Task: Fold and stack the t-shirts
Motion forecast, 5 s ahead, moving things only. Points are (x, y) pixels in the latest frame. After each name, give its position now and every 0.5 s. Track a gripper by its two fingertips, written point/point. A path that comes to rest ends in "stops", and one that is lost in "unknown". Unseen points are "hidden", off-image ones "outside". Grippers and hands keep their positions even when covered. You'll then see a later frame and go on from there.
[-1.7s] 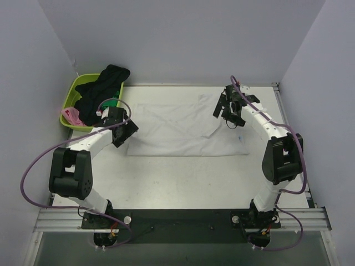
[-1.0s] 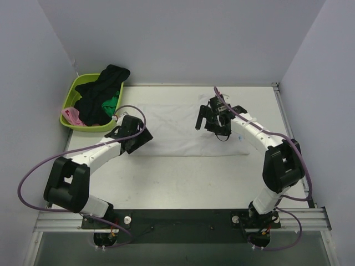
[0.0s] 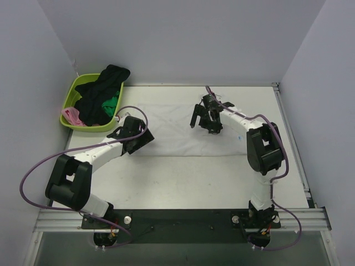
right gripper: (192, 126)/(218, 132) (188, 114)/(215, 121) (194, 111)/(222, 118) (195, 121)/(222, 129) (194, 128)/(221, 135) (192, 129)/(218, 135) (189, 123)/(214, 129) (186, 118)/(211, 124) (182, 114)/(208, 121) (186, 106)/(211, 114) (205, 118)/(232, 125)

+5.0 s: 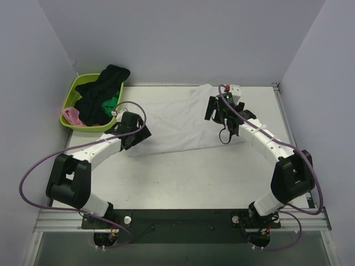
white t-shirt: (184, 123) (184, 123) (183, 124) (180, 125) (180, 131) (182, 140) (184, 146) (184, 146) (184, 147) (185, 152) (185, 156)
left gripper: (150, 135)/(126, 149) (155, 136)/(130, 149) (156, 139)/(131, 151) (154, 143)/(127, 154) (150, 149)/(124, 160) (146, 157)/(119, 168) (143, 161)/(117, 174) (147, 155)/(122, 168) (153, 158)/(127, 169) (153, 166)/(127, 177) (153, 175)/(127, 185)
right gripper: (206, 119)/(235, 126) (210, 128)/(237, 135) (211, 135)/(238, 143) (211, 141)/(238, 148) (213, 151)/(239, 159) (215, 165)/(242, 174) (213, 172)/(243, 182) (207, 160)/(237, 170) (198, 161)/(228, 169) (200, 169)/(230, 176) (203, 177)/(232, 183)

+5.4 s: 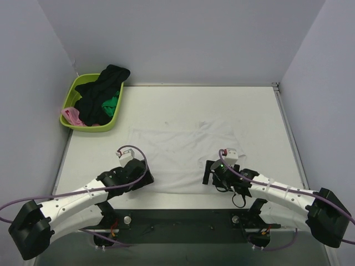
white t-shirt: (186, 160) (187, 166) stops
left gripper: (153, 181)/(126, 191) (154, 188)/(128, 198) (160, 152)/(135, 162) (146, 133)/(122, 145) (143, 131)/(124, 140) (141, 130)/(125, 137) (138, 131)/(127, 137) (136, 134)/(130, 137) (136, 136)/(130, 139) (135, 138)/(130, 140) (135, 139)/(130, 141)
right gripper: (205, 183)/(234, 188) (206, 190)/(235, 194) (204, 151)/(233, 157) (215, 127)/(242, 135) (220, 125)/(246, 133) (219, 125)/(246, 134) (218, 126)/(245, 134) (218, 126)/(245, 134) (219, 126)/(245, 136) (221, 120)/(244, 130) (220, 116)/(238, 124)

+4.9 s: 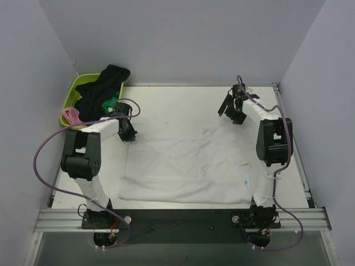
left gripper: (135, 139)/(130, 141) (135, 139)/(130, 141) (135, 139)/(130, 141) (134, 139)/(130, 141) (132, 137)/(128, 139) (129, 133)/(125, 135) stops
right gripper: (220, 115)/(239, 124) (222, 120)/(233, 125) (224, 121)/(230, 124) (224, 122)/(228, 123) (228, 114)/(231, 116) (233, 114)/(238, 116) (220, 115)/(236, 121) (217, 113)/(231, 118) (218, 116)/(225, 119) (219, 118)/(223, 120) (225, 113)/(229, 115)

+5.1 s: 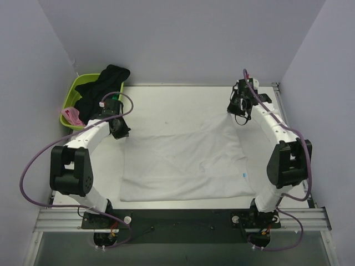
white t-shirt: (187, 162) (186, 166) (186, 170) (186, 174) (186, 176) stops
left gripper: (129, 135)/(125, 137) (126, 137)/(123, 140) (125, 146)/(122, 149) (123, 151)/(120, 153) (122, 157)/(120, 159) (123, 162)/(121, 165) (130, 159)/(119, 166) (140, 152)/(117, 166) (141, 148)/(118, 163) stops
right gripper: (228, 111)/(231, 114) (236, 124)/(240, 126) (243, 137)/(246, 140) (240, 156)/(243, 159) (241, 165)/(244, 168) (239, 177)/(242, 180) (226, 174)/(237, 179) (210, 166)/(230, 173) (204, 171)/(222, 176) (203, 173)/(217, 177) (203, 171)/(212, 174)

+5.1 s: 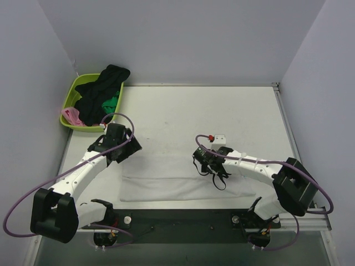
white t-shirt: (186, 177) (186, 177) (186, 177) (186, 177) (186, 178) (185, 179) (185, 180) (185, 180) (185, 180) (187, 171) (183, 155)
right gripper: (203, 171)/(211, 173) (203, 182)/(208, 183) (206, 181)/(210, 182) (210, 177)/(214, 179) (209, 183)/(214, 185) (204, 193)/(212, 195) (207, 180)/(223, 187) (212, 163)/(237, 174) (209, 161)/(236, 173) (210, 146)/(236, 159) (198, 115)/(221, 127)

